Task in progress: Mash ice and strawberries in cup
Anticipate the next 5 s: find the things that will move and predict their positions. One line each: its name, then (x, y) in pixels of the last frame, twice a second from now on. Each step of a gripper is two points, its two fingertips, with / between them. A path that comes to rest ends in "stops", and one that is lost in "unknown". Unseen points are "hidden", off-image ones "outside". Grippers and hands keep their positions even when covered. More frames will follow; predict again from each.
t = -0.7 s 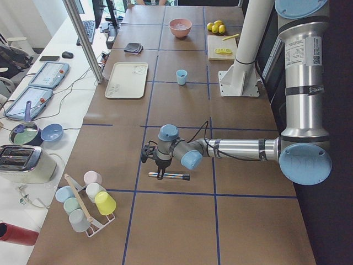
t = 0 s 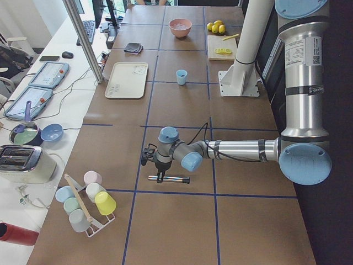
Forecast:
robot's left gripper: (159, 182)/(160, 178) (159, 183)/(161, 176) (159, 184)/(162, 174) (159, 184)/(164, 171) (156, 183)/(162, 168) (158, 189)/(163, 170) (162, 189)/(164, 170) (162, 197)/(162, 176) (162, 200)/(162, 179) stops

